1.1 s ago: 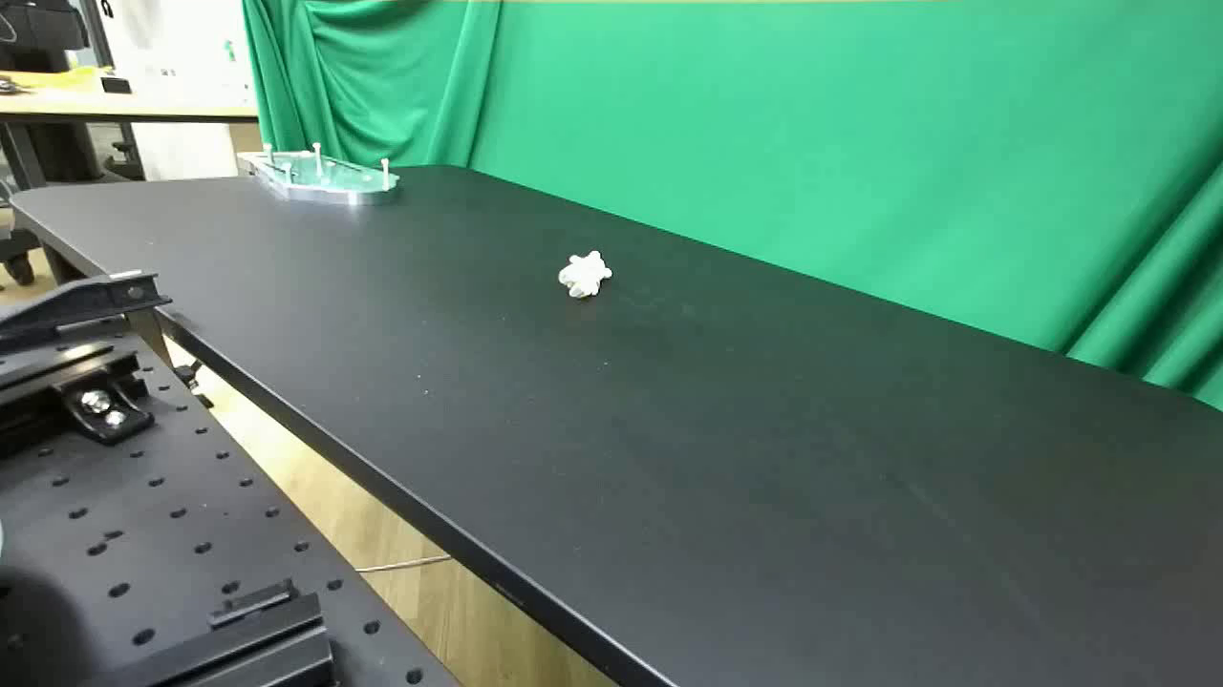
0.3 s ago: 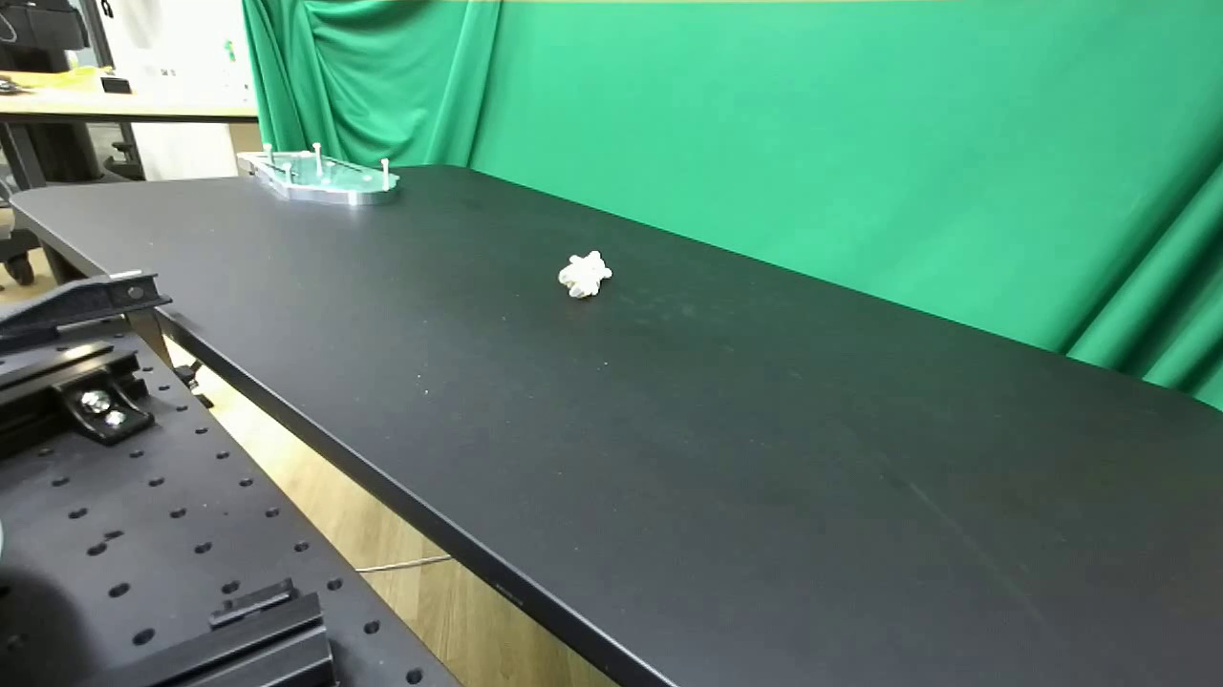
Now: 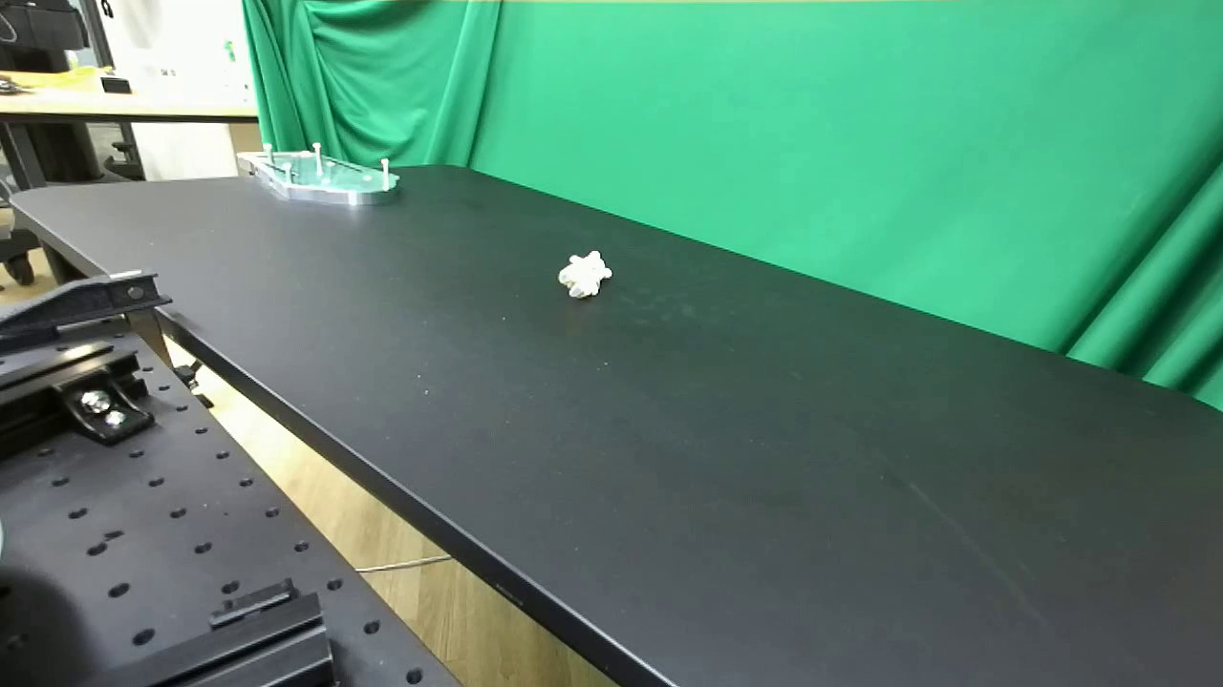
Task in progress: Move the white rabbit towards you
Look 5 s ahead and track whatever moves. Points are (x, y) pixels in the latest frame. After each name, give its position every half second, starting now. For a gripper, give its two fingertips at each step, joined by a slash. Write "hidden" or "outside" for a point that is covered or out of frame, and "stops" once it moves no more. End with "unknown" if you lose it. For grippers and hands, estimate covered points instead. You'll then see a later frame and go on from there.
black two-finger gripper: outside outside (579, 34)/(694, 40) (586, 85)/(692, 93) (577, 131)/(677, 143) (574, 203)/(664, 216) (568, 226)/(651, 239) (568, 246)/(635, 258) (571, 265)/(617, 275) (580, 263)/(608, 271) (577, 278)/(602, 286)

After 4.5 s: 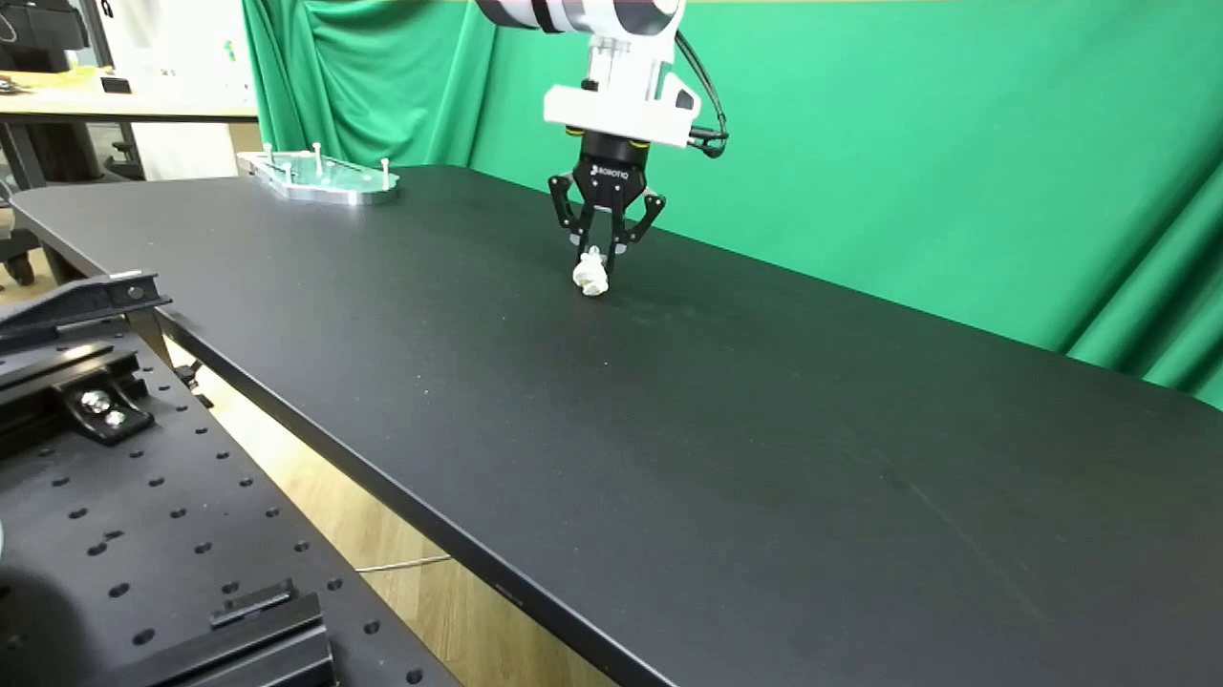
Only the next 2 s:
white rabbit toy: (590, 273) (584, 289) (577, 304) (571, 319) (571, 319)
black two-finger gripper: (581, 263)/(608, 271) (576, 279)/(601, 287) (572, 295)/(595, 304) (567, 305)/(590, 316) (566, 245)/(618, 273)

